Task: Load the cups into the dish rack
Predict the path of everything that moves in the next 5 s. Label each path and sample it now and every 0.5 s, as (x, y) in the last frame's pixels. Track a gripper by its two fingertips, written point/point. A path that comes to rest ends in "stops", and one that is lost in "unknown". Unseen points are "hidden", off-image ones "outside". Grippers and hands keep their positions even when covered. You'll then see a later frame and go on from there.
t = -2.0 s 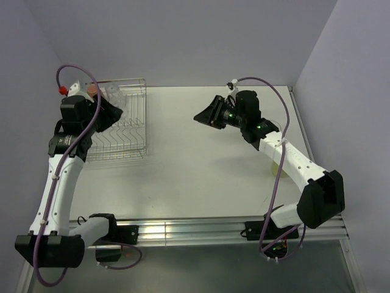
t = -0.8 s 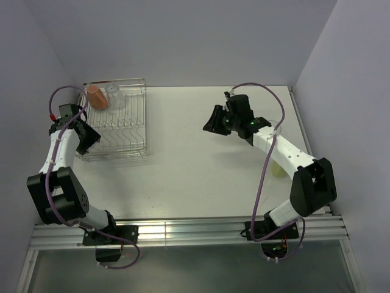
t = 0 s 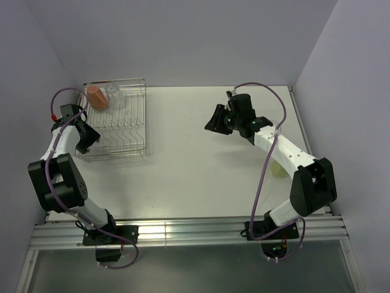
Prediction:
small clear glass: (94, 145) (94, 145) (94, 145) (91, 146) (89, 147) (88, 149) (87, 149) (87, 150) hidden hidden hidden
robot's left gripper: (88, 151)/(96, 142) (88, 151)/(96, 142) (87, 151)/(96, 142) (84, 152)/(92, 143) (80, 155)/(88, 146) (78, 155)/(90, 142) (75, 153)/(88, 138) (86, 134)/(103, 118) (145, 123)/(164, 119) (148, 129)/(166, 128) (150, 132)/(167, 131)
robot's right gripper: (206, 127)/(211, 129) (206, 127)/(211, 129) (207, 127)/(212, 129) (207, 127)/(212, 129) (207, 127)/(212, 129) (207, 127)/(212, 129) (207, 127)/(212, 129) (216, 126)/(222, 127) (256, 105)/(265, 110) (261, 113)/(269, 118) (260, 117)/(269, 121)

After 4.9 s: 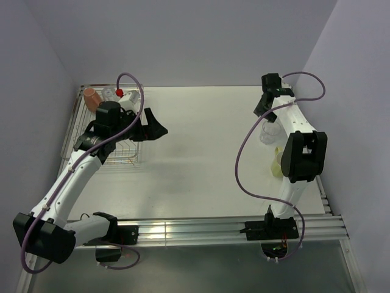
large clear tumbler: (270, 132) (270, 132) (270, 132) (269, 134) (244, 121) (190, 118) (163, 118) (160, 121) (160, 127) (162, 124) (163, 123)
robot's left gripper: (150, 131)/(167, 130) (150, 132)/(167, 131) (150, 132)/(167, 131) (150, 133)/(167, 132) (150, 132)/(166, 131) (156, 129)/(166, 127) stops
robot's right gripper: (260, 117)/(269, 121) (259, 123)/(267, 127) (259, 124)/(266, 128) (262, 129)/(262, 129) (239, 113)/(239, 113) (186, 112)/(186, 112) (170, 112)/(170, 112) (167, 115)/(167, 115) (167, 120)/(167, 120) (169, 117)/(169, 117) (171, 115)/(171, 115)

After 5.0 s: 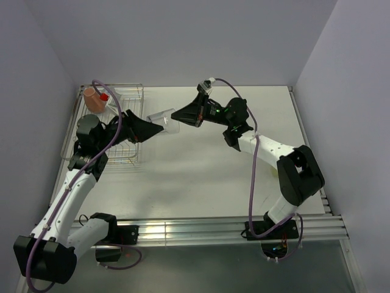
large clear tumbler: (163, 123) (164, 121) (160, 118) (137, 100) (122, 89) (124, 87) (129, 95) (130, 98) stops
robot's left gripper: (155, 127)/(162, 127) (156, 127)/(162, 126) (151, 119)/(159, 117) (135, 108)/(146, 103) (108, 88)/(122, 79) (114, 85)/(128, 78) (118, 94)/(133, 88) (121, 100)/(134, 95) stops
robot's right gripper: (171, 115)/(171, 115) (172, 116)/(172, 116) (172, 115)/(172, 118) (189, 105)/(191, 108) (205, 110)/(210, 113) (210, 115)/(216, 118) (212, 117)/(218, 119) stops

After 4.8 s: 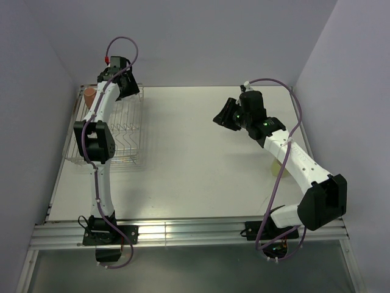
robot's left gripper: (121, 99)/(135, 94) (121, 103)/(135, 98) (121, 102)/(135, 97) (120, 103)/(136, 96) (121, 103)/(137, 97) (120, 105)/(135, 98) (117, 104)/(133, 98) (118, 105)/(133, 99) (128, 88)/(147, 82) (135, 112)/(154, 108) (138, 119)/(156, 117)
robot's right gripper: (214, 119)/(220, 121) (214, 119)/(220, 121) (214, 120)/(220, 122) (214, 119)/(220, 122) (215, 121)/(221, 123) (215, 121)/(221, 123) (215, 121)/(221, 123) (216, 121)/(221, 123) (242, 117)/(248, 120) (273, 130)/(281, 136) (277, 146)/(285, 153)

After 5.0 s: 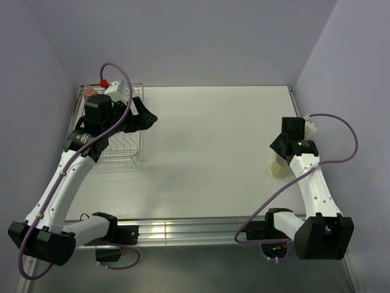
yellow-green mug: (283, 164) (283, 164) (282, 163) (270, 156) (233, 138) (201, 118) (189, 111) (186, 110) (183, 111) (180, 112) (178, 112)
robot's left gripper: (138, 120)/(156, 117) (140, 120)/(157, 118) (140, 120)/(158, 118) (142, 120)/(159, 118) (149, 121)/(164, 120) (152, 117)/(165, 116) (161, 121)/(168, 120) (163, 114)/(167, 115) (171, 112)/(175, 113) (175, 113)/(178, 115) (176, 114)/(179, 115)
robot's right gripper: (277, 147)/(285, 154) (274, 152)/(281, 157) (274, 156)/(276, 157) (268, 152)/(268, 152) (236, 132)/(236, 132) (202, 111)/(202, 111) (196, 102)/(196, 102) (194, 101)/(194, 101) (190, 104)/(190, 104) (186, 104)/(186, 104) (185, 104)/(185, 105)

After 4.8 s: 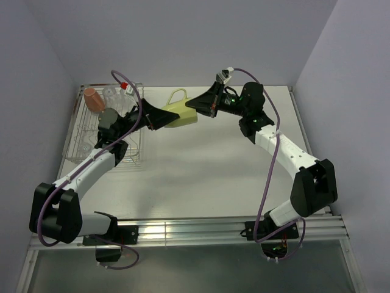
yellow-green mug: (179, 112) (177, 112) (166, 106) (139, 92) (114, 90) (109, 97) (112, 105) (114, 110) (115, 113) stops
robot's left gripper: (176, 114)/(179, 115) (175, 114)/(179, 114) (167, 115)/(174, 114) (128, 92)/(141, 86) (102, 94)/(119, 85) (98, 99)/(116, 93) (101, 106)/(119, 101) (104, 112)/(121, 107) (105, 115)/(122, 110) (105, 115)/(121, 110) (102, 117)/(120, 111)
robot's right gripper: (185, 104)/(185, 105) (185, 104)/(185, 104) (188, 99)/(190, 102) (211, 100)/(215, 104) (220, 108)/(224, 112) (220, 113)/(225, 117) (219, 114)/(224, 117) (219, 117)/(224, 120) stops

